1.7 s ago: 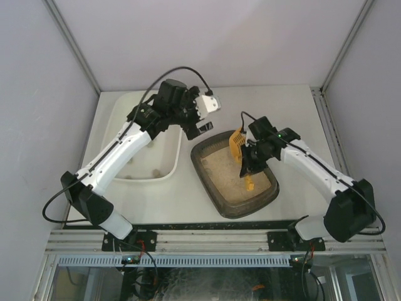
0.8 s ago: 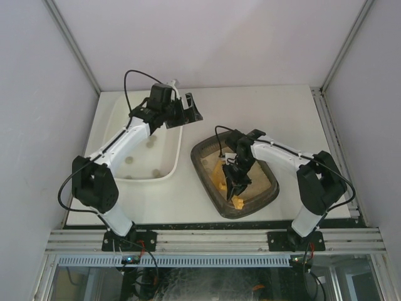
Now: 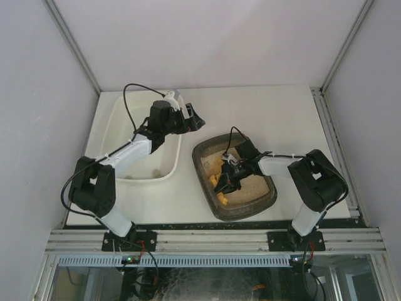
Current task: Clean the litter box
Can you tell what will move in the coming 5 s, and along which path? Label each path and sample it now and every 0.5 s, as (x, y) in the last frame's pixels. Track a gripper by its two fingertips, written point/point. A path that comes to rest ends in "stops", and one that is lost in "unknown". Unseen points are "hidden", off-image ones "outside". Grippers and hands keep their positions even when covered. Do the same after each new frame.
yellow slotted litter scoop: (219, 178) (219, 177) (220, 177) (223, 174) (234, 168) (237, 166) (237, 165) (232, 167) (227, 162) (225, 157) (229, 157)
small grey litter clump: (207, 166) (209, 167) (211, 168) (215, 167) (226, 162) (233, 164) (232, 163) (228, 166) (223, 161) (222, 154) (225, 154)
robot's left gripper: (188, 125)/(204, 122) (198, 128)/(213, 126) (197, 129)/(212, 127) (196, 130)/(211, 129) (194, 132)/(210, 131) (189, 130)/(206, 132) (187, 131)/(203, 134) (184, 132)/(201, 135) (184, 132)/(201, 136) (183, 134)/(200, 137) (181, 136)/(199, 139)
robot's right gripper: (214, 194)/(214, 194) (210, 189)/(210, 189) (215, 194)/(215, 194) (222, 199)/(222, 199) (229, 195)/(230, 195) (230, 191)/(231, 191) (229, 188)/(229, 188) (226, 192)/(226, 192) (222, 186)/(223, 186) (222, 180)/(222, 180) (224, 181)/(224, 181)

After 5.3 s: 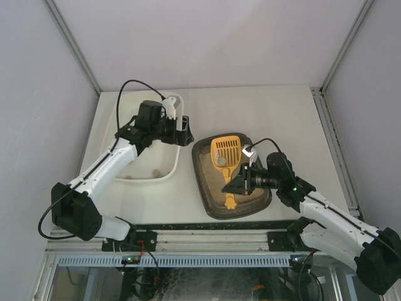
yellow slotted litter scoop: (227, 164) (234, 169) (233, 168) (233, 161) (221, 144) (209, 126) (165, 137) (163, 150) (155, 156) (181, 160) (218, 166)
small grey litter clump: (221, 161) (229, 164) (227, 164) (227, 157) (215, 140) (202, 123) (160, 134) hidden hidden hidden hidden
robot's left gripper: (175, 135)/(193, 139) (164, 132)/(183, 143) (151, 132)/(170, 142) (145, 134)/(165, 141) (120, 125)/(143, 128) (91, 125)/(113, 122) (83, 140)/(103, 131) (87, 144)/(106, 135) (89, 145)/(107, 137) (128, 130)/(146, 129) (186, 113)/(202, 116)
robot's right gripper: (222, 189)/(223, 189) (222, 191)/(223, 191) (221, 189)/(222, 190) (225, 183)/(225, 184) (221, 183)/(221, 183) (205, 151)/(205, 152) (164, 156)/(165, 156) (178, 166)/(179, 166) (183, 162)/(183, 161) (218, 152)/(219, 151) (242, 187)/(243, 188)

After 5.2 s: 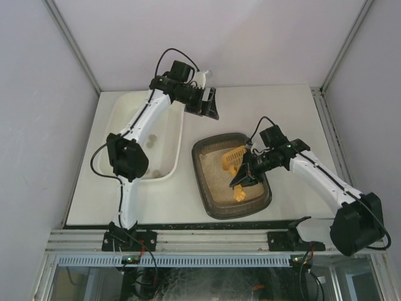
yellow slotted litter scoop: (236, 169) (230, 171) (226, 173) (220, 178) (212, 176) (208, 171) (209, 173) (215, 180) (221, 178) stops
robot's left gripper: (203, 115)/(217, 118) (209, 122)/(223, 119) (210, 131)/(223, 128) (208, 140)/(221, 136) (208, 139)/(220, 136) (206, 139)/(218, 137) (204, 141)/(216, 139) (202, 144)/(215, 142) (200, 146)/(213, 144) (195, 137)/(209, 138) (192, 137)/(207, 140)
robot's right gripper: (231, 186)/(232, 187) (223, 182)/(223, 183) (220, 182)/(221, 183) (217, 197)/(218, 198) (203, 187)/(203, 187) (196, 174)/(197, 175) (202, 186)/(203, 187) (210, 197)/(211, 198) (219, 198)/(220, 198) (230, 198)/(231, 197) (228, 194)/(229, 194)

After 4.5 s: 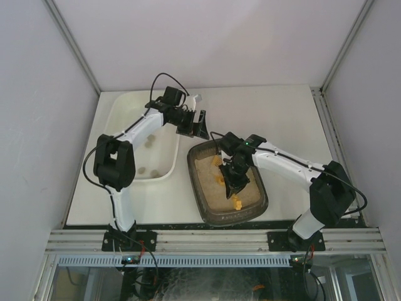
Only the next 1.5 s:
robot's left gripper: (194, 136)/(209, 138) (192, 137)/(207, 140) (191, 136)/(206, 139) (178, 107)/(196, 114)
robot's right gripper: (230, 198)/(231, 197) (228, 194)/(228, 194) (222, 195)/(242, 189) (226, 166)/(250, 161)

